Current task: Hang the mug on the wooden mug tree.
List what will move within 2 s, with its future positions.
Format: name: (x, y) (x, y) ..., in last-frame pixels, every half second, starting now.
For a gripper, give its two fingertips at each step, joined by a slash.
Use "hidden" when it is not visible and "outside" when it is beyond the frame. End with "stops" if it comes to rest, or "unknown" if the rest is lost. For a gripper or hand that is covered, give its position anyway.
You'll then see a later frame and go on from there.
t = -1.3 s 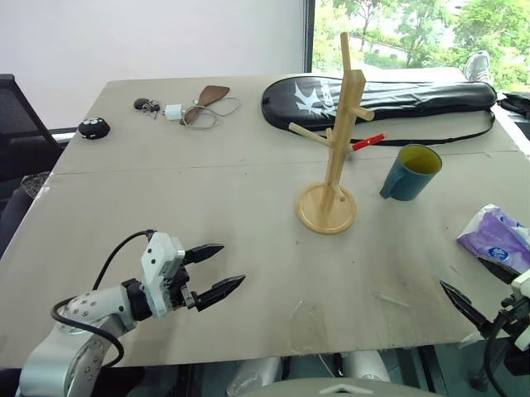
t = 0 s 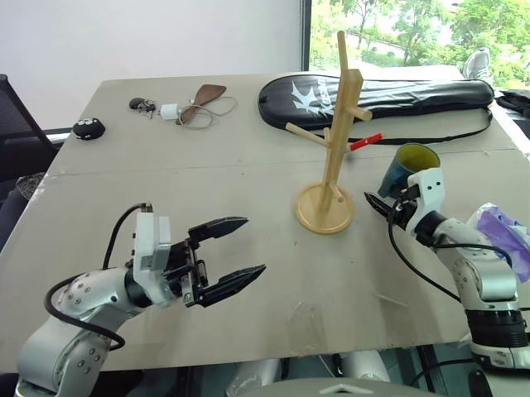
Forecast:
teal mug with yellow interior: (411, 172) (419, 167) (407, 132) (389, 144) (372, 168)
left gripper: (248, 219)/(266, 265) (251, 213)/(270, 261) (261, 217)/(280, 276) (255, 219)/(275, 280) (244, 221)/(265, 280)
right gripper: (364, 193)/(397, 182) (387, 184)/(396, 181) (380, 159)/(386, 155) (377, 170)/(385, 154) (378, 190)/(388, 159)

